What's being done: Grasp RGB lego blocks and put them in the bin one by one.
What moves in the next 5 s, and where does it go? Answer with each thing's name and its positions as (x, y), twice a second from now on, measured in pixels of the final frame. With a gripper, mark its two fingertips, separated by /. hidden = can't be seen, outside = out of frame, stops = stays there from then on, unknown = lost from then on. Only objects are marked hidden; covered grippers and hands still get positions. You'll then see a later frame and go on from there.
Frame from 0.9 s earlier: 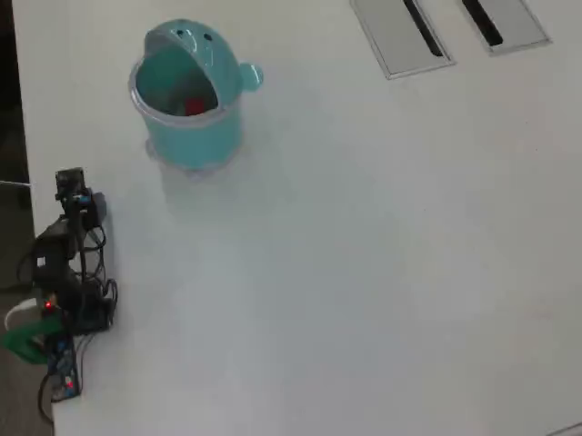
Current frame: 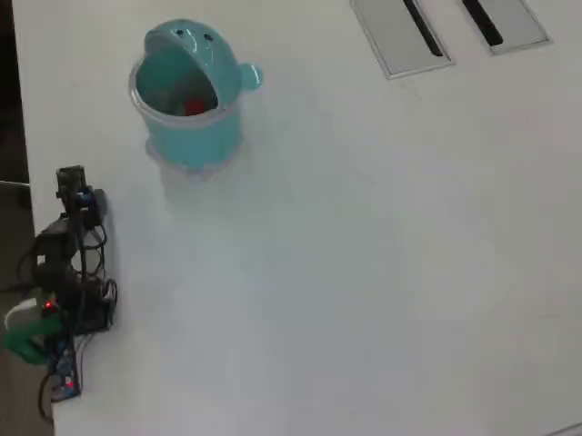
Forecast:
blue lego block: (89, 199) (91, 200) (92, 193) (92, 180) (93, 169) hidden hidden hidden hidden hidden hidden
gripper: (82, 196)/(94, 193) (84, 203)/(99, 201) (86, 209)/(101, 206) (89, 205)/(100, 204) (86, 166)/(97, 166) (98, 86)/(110, 87) (161, 75)/(171, 77) (147, 73)/(164, 78) (131, 92)/(150, 103) (130, 110)/(149, 124) (165, 132)/(178, 148)

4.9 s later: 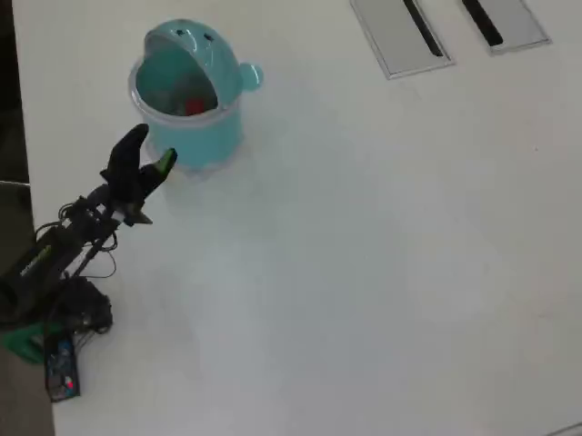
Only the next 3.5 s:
gripper: (158, 126)/(172, 142) (199, 182)/(208, 196) (199, 220)/(206, 232) (191, 236)/(197, 247) (185, 237)/(192, 247) (194, 250)/(196, 261) (197, 265)/(192, 276) (194, 272)/(186, 283)

